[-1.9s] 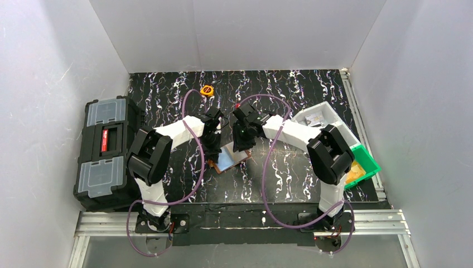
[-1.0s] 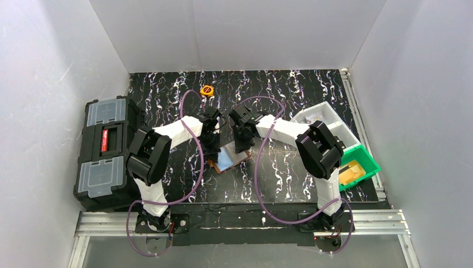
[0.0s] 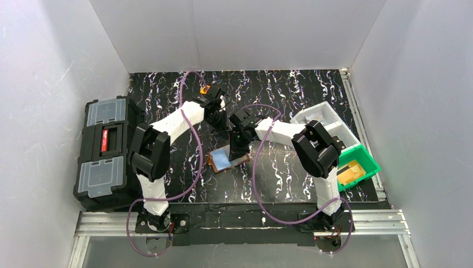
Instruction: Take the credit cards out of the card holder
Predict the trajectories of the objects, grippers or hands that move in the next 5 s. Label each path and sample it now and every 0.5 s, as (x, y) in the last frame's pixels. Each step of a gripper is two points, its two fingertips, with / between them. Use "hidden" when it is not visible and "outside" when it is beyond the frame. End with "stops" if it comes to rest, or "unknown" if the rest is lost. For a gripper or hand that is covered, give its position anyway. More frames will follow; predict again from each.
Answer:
robot's left gripper: (228, 138)/(228, 138) (228, 150)/(228, 150) (228, 150)/(228, 150) (228, 150)/(228, 150) (228, 150)/(228, 150) (228, 150)/(228, 150) (226, 150)/(227, 150) (212, 158)/(212, 158) (212, 163)/(212, 163) (213, 161)/(213, 161) (208, 151)/(209, 151)
robot's right gripper: (229, 160)/(231, 160) (230, 160)/(231, 160) (235, 150)/(242, 151) (238, 149)/(245, 151) (238, 155)/(245, 156) (234, 157)/(239, 159) (237, 158)/(238, 158) (237, 161)/(238, 161) (231, 163)/(233, 164) (222, 165)/(228, 165) (223, 163)/(230, 163)

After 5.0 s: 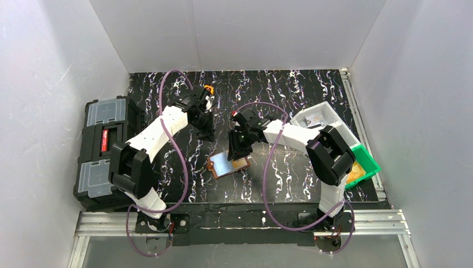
robot's left gripper: (214, 140)/(215, 140) (223, 143)/(224, 143) (222, 148)/(222, 148) (228, 152)/(228, 152) (230, 159)/(231, 158) (230, 160)/(231, 160) (230, 162)/(232, 162) (230, 164)/(232, 163) (230, 165)/(232, 164) (228, 166)/(231, 165) (227, 167)/(229, 166)
robot's right gripper: (228, 159)/(233, 159) (224, 165)/(228, 165) (225, 167)/(228, 167) (231, 156)/(236, 157) (241, 158)/(249, 159) (242, 161)/(247, 161) (241, 160)/(247, 161) (241, 161)/(246, 162) (241, 166)/(244, 166) (241, 169)/(242, 169) (240, 170)/(240, 170)

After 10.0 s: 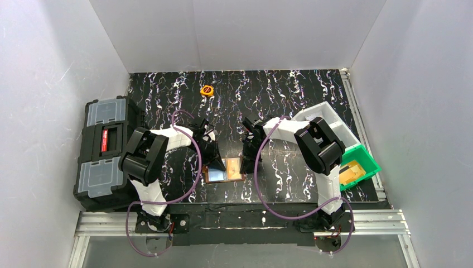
orange credit card: (233, 169) (233, 169) (233, 169) (233, 169) (233, 169) (233, 169) (232, 169) (230, 167) (229, 166) (225, 165) (221, 165)
robot's left gripper: (225, 170)/(225, 170) (226, 169)/(227, 169) (227, 176)/(228, 175) (228, 176)/(229, 175) (229, 176)/(231, 175) (231, 177)/(231, 177) (228, 176)/(228, 176) (225, 173)/(225, 173) (221, 172)/(221, 172) (218, 171)/(218, 171) (213, 171)/(213, 171)

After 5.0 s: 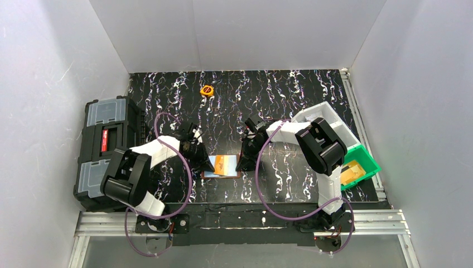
orange credit card: (221, 165) (218, 165) (219, 165) (221, 165) (221, 165) (221, 165) (223, 164) (225, 162) (234, 154) (257, 144) (296, 149)
robot's left gripper: (214, 171)/(214, 171) (210, 170)/(210, 170) (213, 169)/(213, 169) (216, 167)/(216, 167) (214, 165)/(214, 165) (215, 167)/(215, 167) (216, 167)/(216, 167) (215, 167)/(215, 167) (215, 159)/(215, 159) (218, 150)/(235, 146) (221, 145)/(237, 142)
robot's right gripper: (238, 170)/(238, 170) (238, 170)/(238, 170) (240, 164)/(242, 166) (236, 156)/(244, 159) (229, 162)/(235, 164) (225, 163)/(231, 165) (226, 165)/(227, 165) (227, 162)/(227, 162) (237, 152)/(237, 152) (268, 139)/(268, 139) (313, 147)/(313, 147)

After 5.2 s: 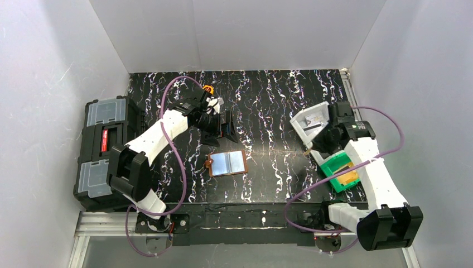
orange credit card: (308, 151) (346, 172) (349, 173) (347, 173) (347, 174) hidden (350, 173) stops
robot's left gripper: (221, 145)/(238, 142) (222, 145)/(239, 142) (222, 145)/(239, 142) (222, 146)/(238, 143) (220, 148)/(237, 146) (217, 163)/(232, 159) (221, 162)/(221, 162) (214, 167)/(214, 167) (214, 168)/(214, 168) (216, 165)/(216, 165) (227, 158)/(227, 158)
robot's right gripper: (313, 147)/(313, 147) (345, 164)/(345, 164) (355, 165)/(355, 165) (348, 153)/(361, 168) (321, 136)/(339, 151) (260, 143)/(272, 148) (246, 155)/(247, 155) (242, 161)/(242, 161) (238, 166)/(238, 166) (232, 167)/(232, 167) (231, 167)/(231, 167)

